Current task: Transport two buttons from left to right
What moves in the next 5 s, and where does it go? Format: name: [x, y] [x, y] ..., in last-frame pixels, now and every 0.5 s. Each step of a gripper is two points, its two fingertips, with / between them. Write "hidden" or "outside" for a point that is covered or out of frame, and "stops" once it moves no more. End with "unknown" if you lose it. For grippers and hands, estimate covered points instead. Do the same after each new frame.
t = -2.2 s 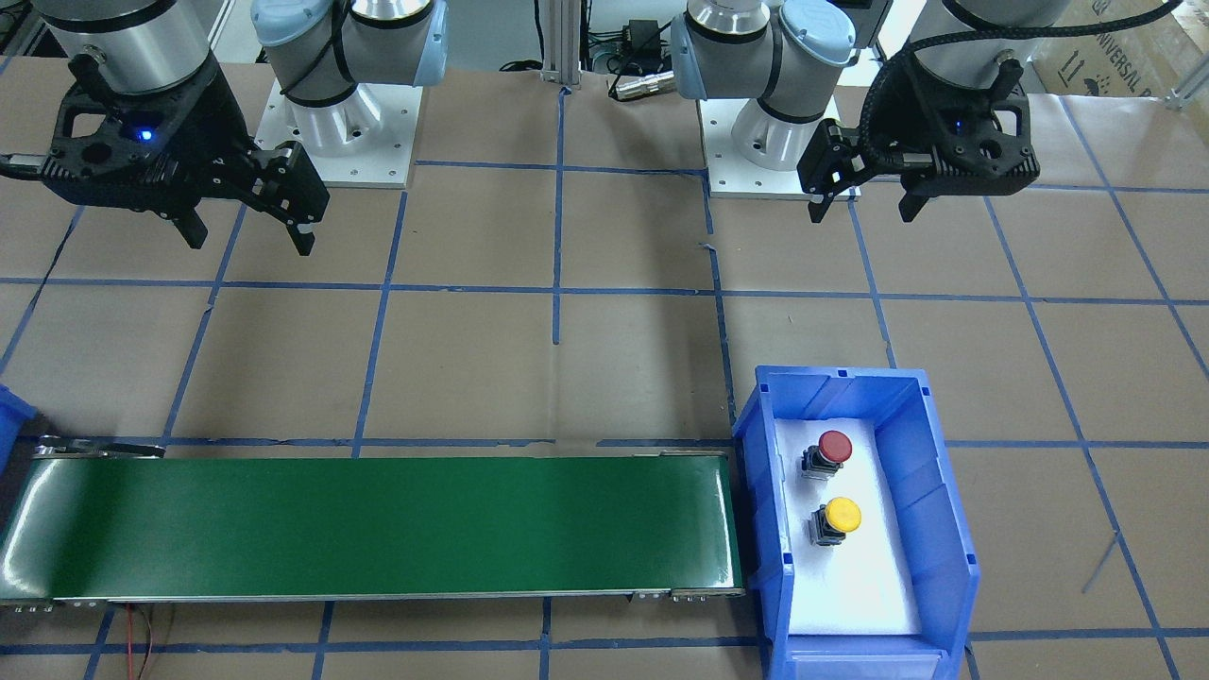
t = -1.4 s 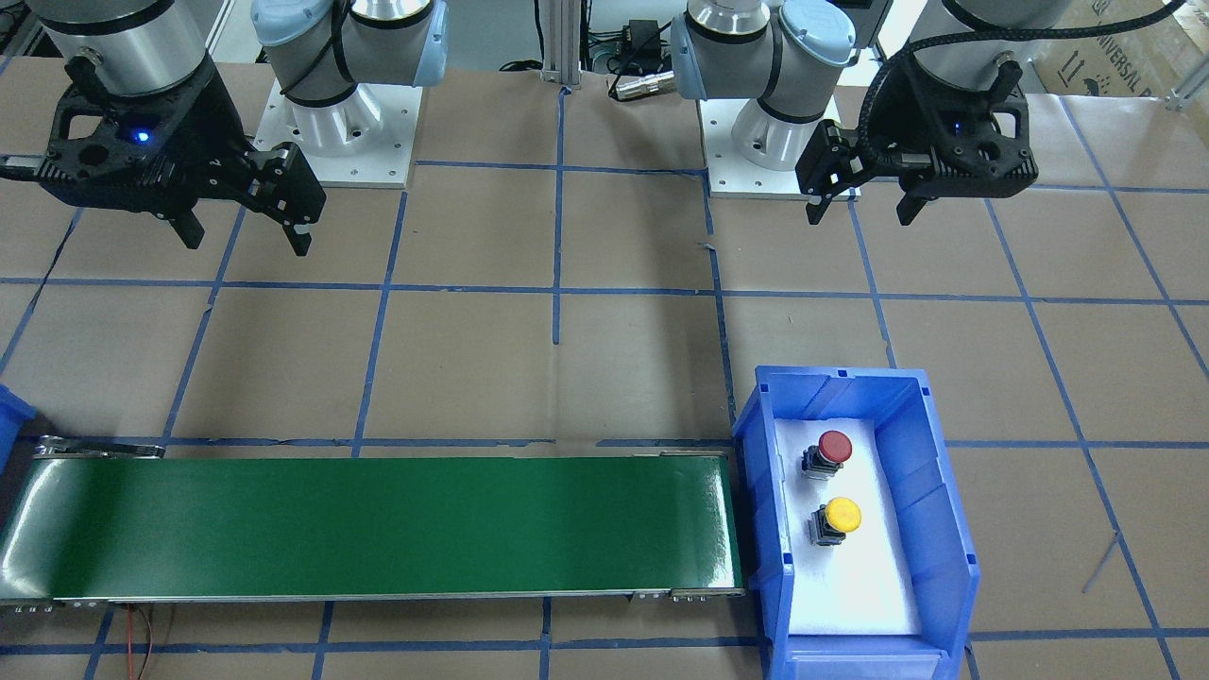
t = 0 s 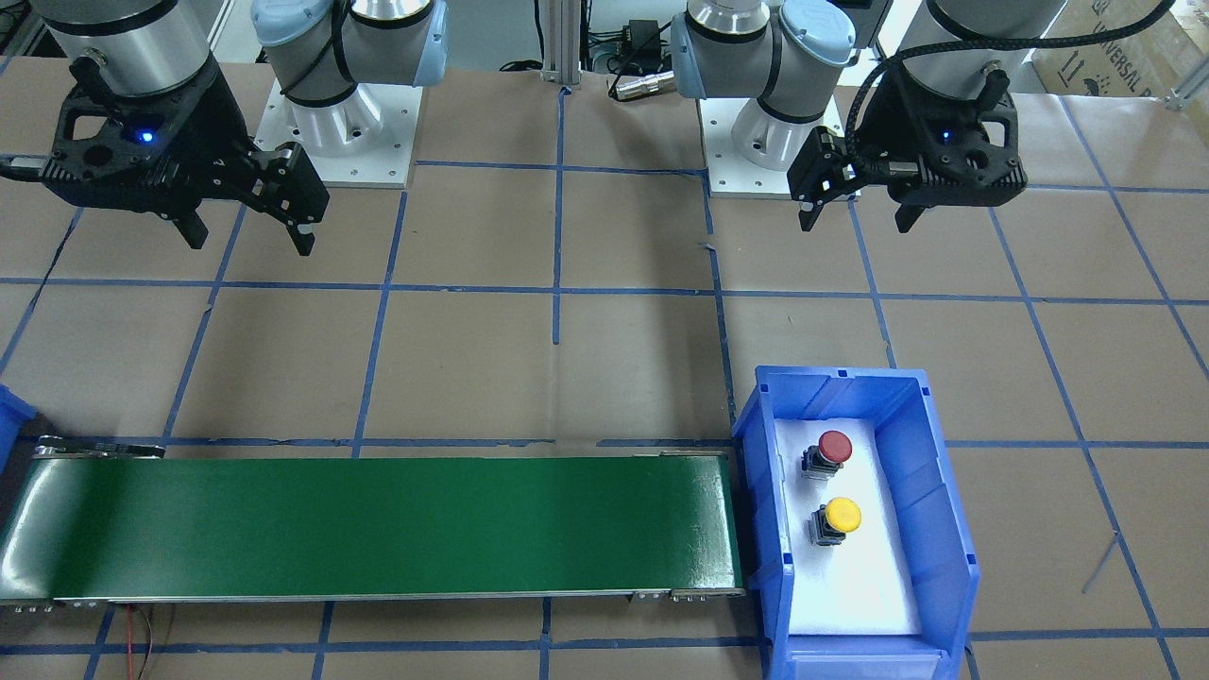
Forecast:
red push button: [827, 453] [827, 453] [827, 453] [827, 453] [827, 453] [827, 453] [827, 453] [827, 453] [831, 451] [836, 444] [851, 394]
robot's left gripper: [894, 227]/[807, 226] [894, 253]/[806, 245] [919, 395]/[836, 389] [894, 444]/[820, 446] [864, 441]/[797, 443] [848, 439]/[796, 441] [832, 444]/[800, 444] [839, 444]/[798, 445] [837, 449]/[803, 448] [852, 428]/[819, 426] [861, 368]/[824, 367]

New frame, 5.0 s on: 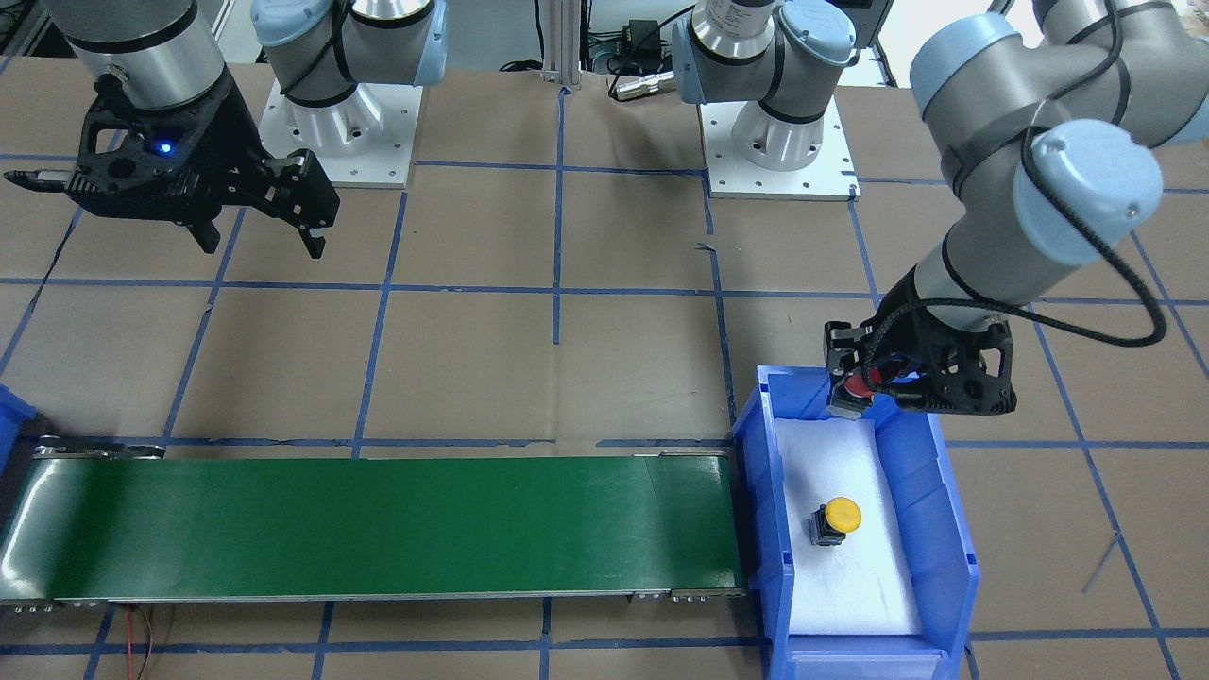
red push button: [852, 393] [787, 435] [722, 477] [687, 503] [678, 509] [664, 510] [651, 508] [640, 509] [629, 510] [618, 510] [607, 510]
robot's left gripper: [859, 368]/[822, 367] [771, 427]/[735, 429] [713, 469]/[678, 472] [698, 491]/[664, 495] [693, 493]/[659, 498] [724, 475]/[650, 486] [806, 473]/[730, 487] [889, 497]/[811, 503] [900, 507]/[826, 509] [880, 505]/[811, 505] [873, 522]/[813, 521]

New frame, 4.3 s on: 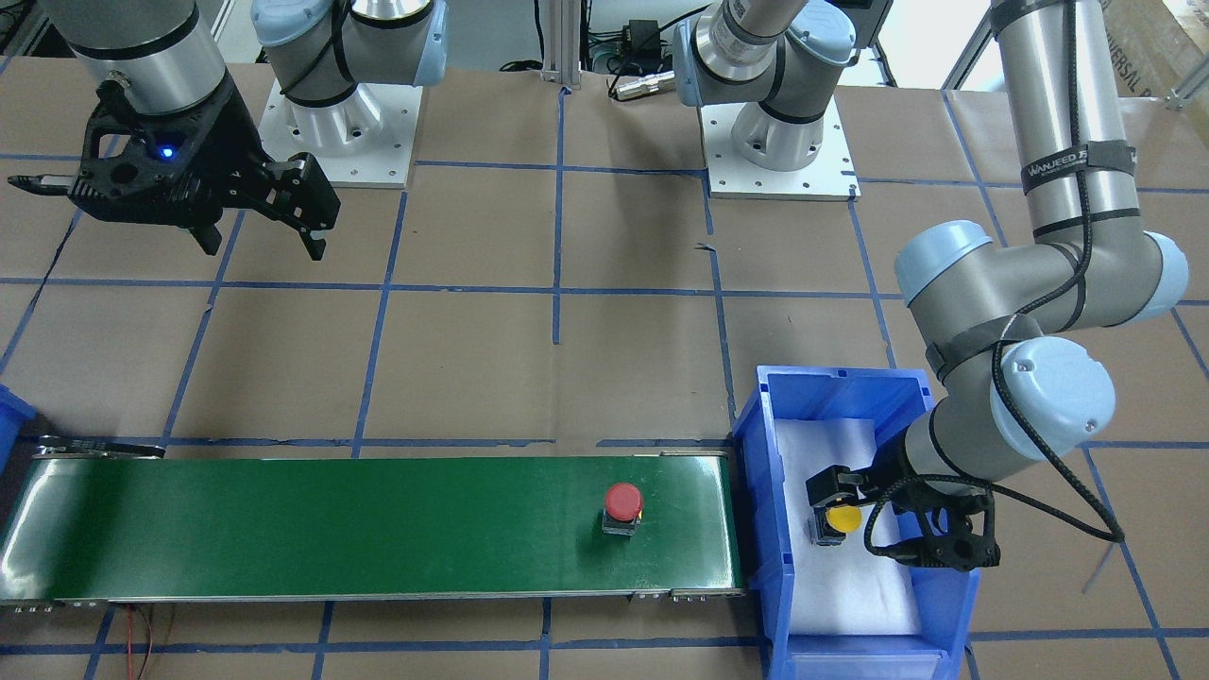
red push button: [622, 510] [611, 510] [600, 510] [590, 510] [580, 510] [567, 510] [553, 510] [540, 510] [531, 510] [522, 510] [509, 511]
yellow push button: [837, 521] [838, 522] [839, 523] [847, 511] [858, 496] [812, 500] [755, 509] [699, 518] [693, 516] [687, 515] [668, 514]
robot's left gripper: [890, 504]/[817, 504] [876, 518]/[811, 518] [864, 522]/[817, 522] [861, 517]/[831, 517] [874, 482]/[842, 483] [806, 471]/[773, 475] [745, 488]/[712, 491] [708, 520]/[675, 521] [694, 522]/[663, 523] [691, 513]/[660, 514] [695, 509]/[640, 510]

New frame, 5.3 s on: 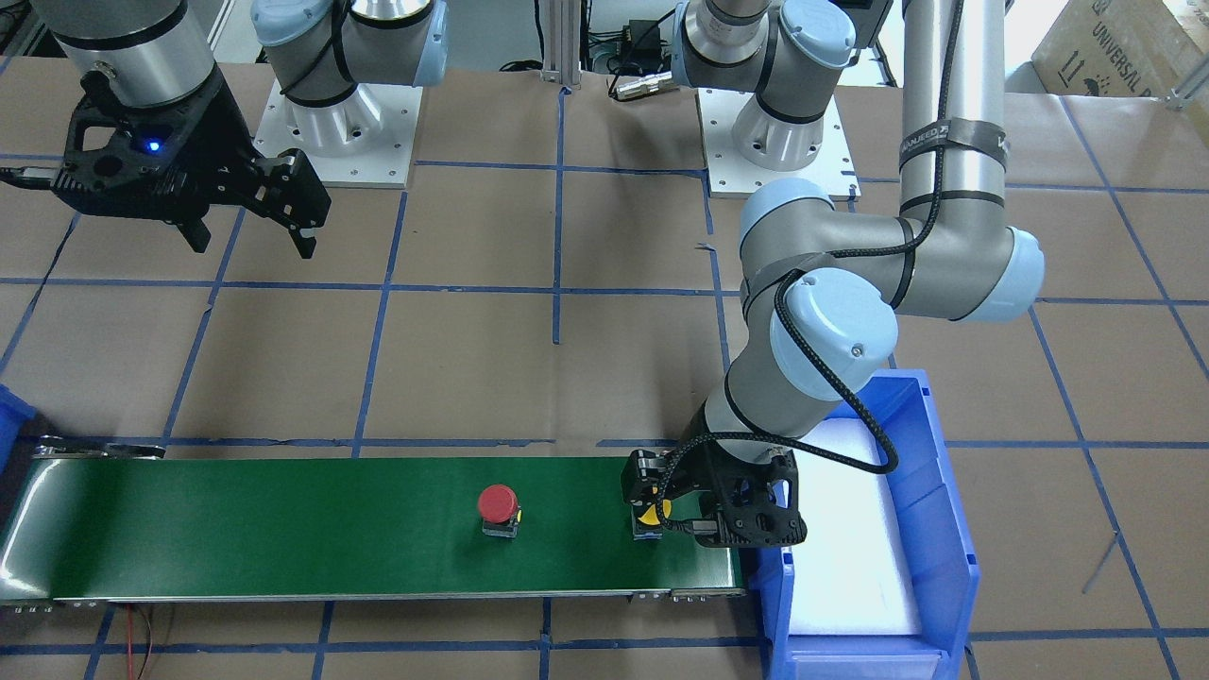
red push button: [499, 512] [485, 512] [474, 512] [462, 512] [447, 512] [433, 512] [420, 512] [407, 512] [395, 512] [383, 512] [371, 512]
yellow push button: [650, 514] [636, 514] [626, 514] [615, 514] [600, 514] [586, 514] [573, 514] [560, 514] [548, 514] [536, 514] [524, 514]
robot's left gripper: [701, 507]/[640, 508] [722, 478]/[648, 479] [789, 384]/[703, 390] [894, 286]/[810, 303] [907, 255]/[825, 274] [903, 245]/[821, 263] [923, 236]/[838, 255] [902, 240]/[818, 255] [873, 245]/[786, 255] stops
robot's right gripper: [307, 250]/[210, 245] [307, 249]/[211, 244] [309, 248]/[212, 243] [311, 248]/[215, 243] [312, 248]/[215, 243] [312, 248]/[216, 243] [307, 251]/[212, 245] [305, 251]/[209, 245] [310, 275]/[215, 268] [319, 329]/[230, 323] [321, 378]/[231, 382]

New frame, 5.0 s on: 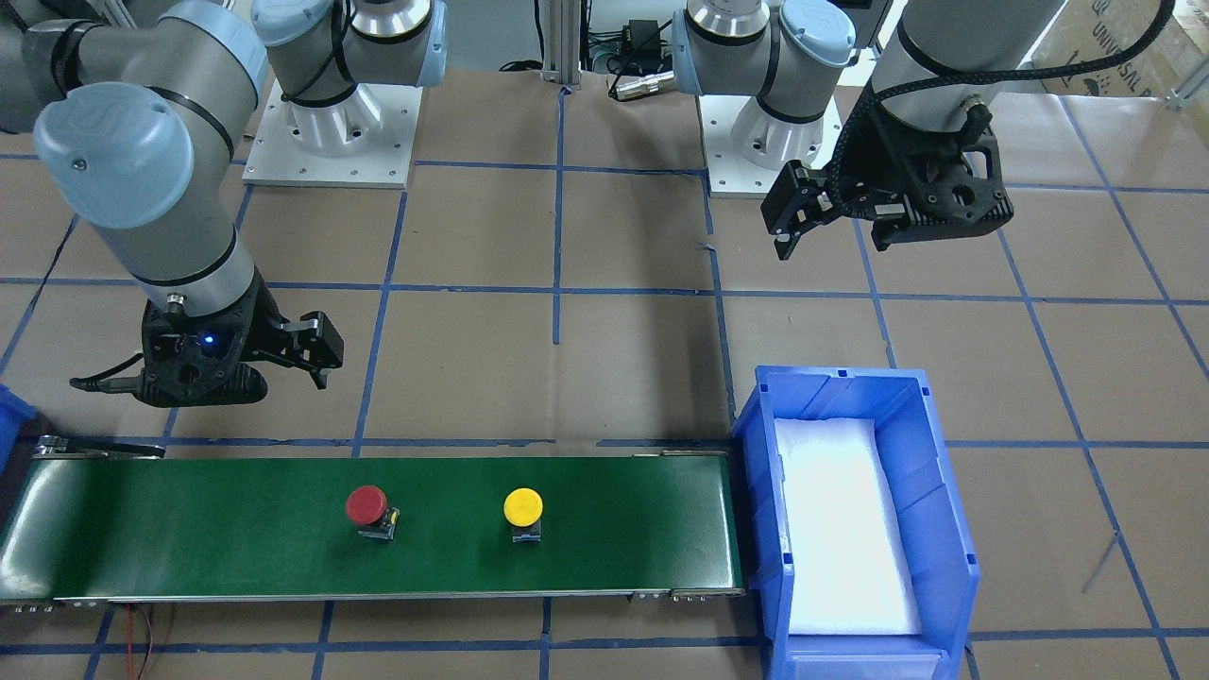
red push button: [370, 512] [359, 513] [348, 514] [335, 514] [320, 514] [305, 514] [289, 514] [277, 514] [265, 514] [253, 514] [241, 514]
yellow push button: [523, 514] [512, 515] [501, 515] [488, 516] [473, 516] [459, 516] [444, 516] [432, 516] [420, 516] [408, 516] [395, 517]
robot's right gripper: [321, 378]/[231, 383] [252, 393]/[171, 441] [147, 430]/[88, 505] [127, 447]/[97, 525] [133, 444]/[105, 521] [175, 450]/[145, 528] [196, 459]/[176, 536] [189, 463]/[169, 540] [187, 462]/[168, 539] [188, 465]/[167, 542] [187, 478]/[152, 557]

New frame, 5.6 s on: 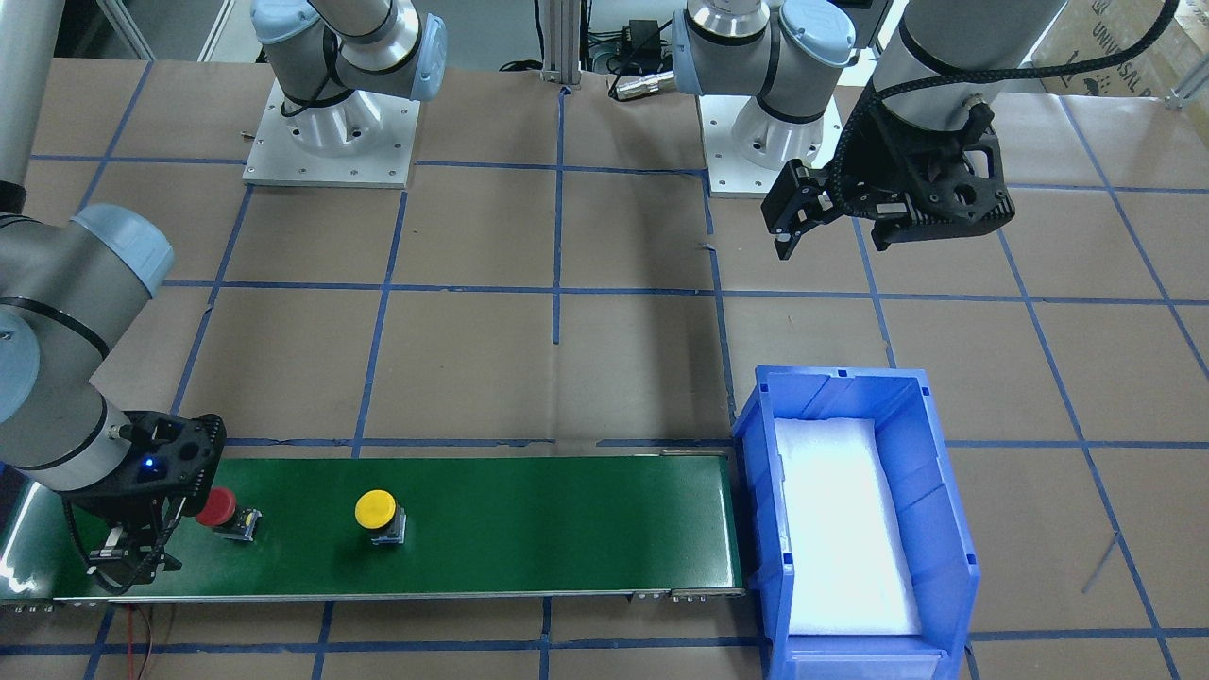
red push button: [227, 514] [215, 515] [203, 515] [185, 518] [162, 521] hidden hidden hidden hidden hidden hidden
yellow push button: [380, 518] [367, 518] [354, 518] [341, 518] [327, 518] [314, 518] [301, 518] [289, 518] [277, 518] [265, 518] [255, 518]
robot's right gripper: [200, 481]/[174, 559] [205, 484]/[180, 563] [207, 484]/[181, 562] [205, 490]/[182, 557] [190, 505]/[180, 537] [51, 510]/[34, 544] outside outside outside outside outside

